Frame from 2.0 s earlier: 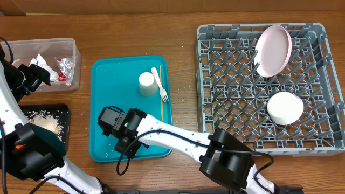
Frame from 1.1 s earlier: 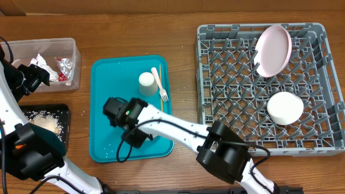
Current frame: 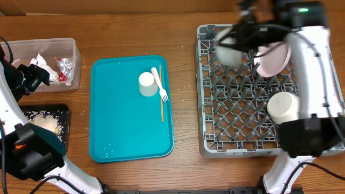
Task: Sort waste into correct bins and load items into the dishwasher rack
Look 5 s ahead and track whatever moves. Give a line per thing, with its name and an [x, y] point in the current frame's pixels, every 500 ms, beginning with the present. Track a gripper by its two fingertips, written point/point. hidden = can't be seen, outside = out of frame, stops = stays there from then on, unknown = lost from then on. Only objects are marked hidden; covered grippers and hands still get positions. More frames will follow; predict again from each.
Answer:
grey bowl: [228, 47] [244, 48] [223, 59] [219, 65] [218, 64] [228, 63] [234, 63] [242, 64] [237, 64] [233, 65] [231, 65]
robot's right gripper: [223, 44]/[223, 44] [235, 46]/[235, 46] [214, 61]/[214, 61] [213, 61]/[213, 62] [211, 62]/[212, 63] [226, 57]/[227, 59] [229, 56]/[232, 59] [238, 54]/[240, 56] [232, 57]/[233, 57] [230, 61]/[232, 62] [242, 61]/[255, 68]

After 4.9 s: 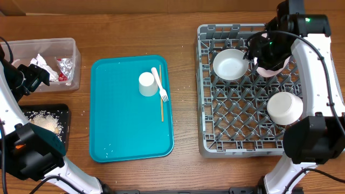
grey bowl: [231, 65] [230, 65] [230, 65] [231, 64] [247, 55] [250, 54] [254, 44] [260, 34] [262, 32] [259, 39] [261, 42]
robot's right gripper: [243, 59]/[257, 65] [241, 65]/[253, 70] [244, 67]/[250, 69] [245, 71]/[245, 71] [267, 62]/[267, 62] [269, 57]/[270, 57] [272, 52]/[272, 52] [272, 32]/[272, 32] [273, 33]/[275, 33] [271, 38]/[272, 38] [254, 34]/[256, 33]

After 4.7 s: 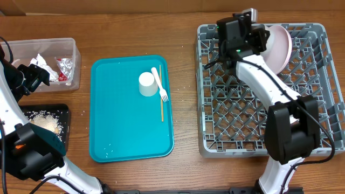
grey bowl: [259, 40] [262, 43] [264, 46] [263, 48] [260, 48] hidden [257, 47] hidden hidden [228, 52] [220, 56]
robot's right gripper: [265, 36]/[266, 35] [254, 34]/[255, 34] [270, 34]/[271, 34] [255, 38]/[264, 35] [241, 41]/[263, 38] [225, 39]/[250, 38] [240, 47]/[252, 48] [237, 54]/[246, 55] [243, 56]/[243, 56] [224, 49]/[224, 49] [211, 50]/[211, 50]

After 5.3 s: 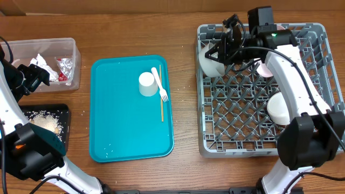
grey bowl: [212, 60] [217, 60] [234, 59] [247, 63] [255, 79] [250, 84] [250, 83] [250, 83] [250, 84] [249, 84] [241, 87]
robot's right gripper: [206, 57]/[206, 57] [215, 53]/[215, 53] [224, 52]/[224, 52] [239, 45]/[240, 47] [251, 52]/[259, 58] [253, 50]/[262, 58] [253, 54]/[274, 69] [239, 84]/[265, 95] [222, 86]/[250, 86] [233, 89]/[240, 89] [221, 86]/[221, 86]

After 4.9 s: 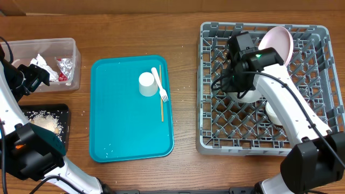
grey bowl: [245, 87] [211, 89] [223, 81] [218, 80] [222, 79] [224, 76] [226, 72] [230, 71] [232, 70] [241, 76] [245, 91]
robot's right gripper: [227, 87]/[227, 87] [201, 89]/[201, 89] [218, 79]/[218, 79] [218, 75]/[218, 76] [222, 75]/[222, 76] [226, 72]/[226, 72] [231, 66]/[231, 66] [233, 66]/[233, 66] [235, 61]/[235, 62] [256, 63]/[262, 67] [262, 68]/[271, 74]

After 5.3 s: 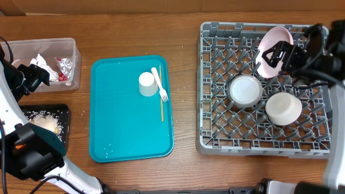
small white cup: [148, 84] [148, 84] [148, 84] [148, 84] [148, 84] [148, 84] [148, 84] [148, 84] hidden hidden [151, 66]
robot's left gripper: [29, 110]/[48, 86] [28, 110]/[48, 85] [37, 109]/[54, 83] [35, 104]/[52, 78] stops
robot's right gripper: [262, 55]/[284, 68] [258, 47]/[277, 59] [224, 48]/[245, 51] [174, 50]/[197, 45] [145, 72]/[168, 64] [138, 79]/[160, 71] [137, 84]/[158, 75] [134, 86]/[155, 76] [139, 87]/[154, 79] [142, 88]/[156, 81] [167, 45]/[185, 41]

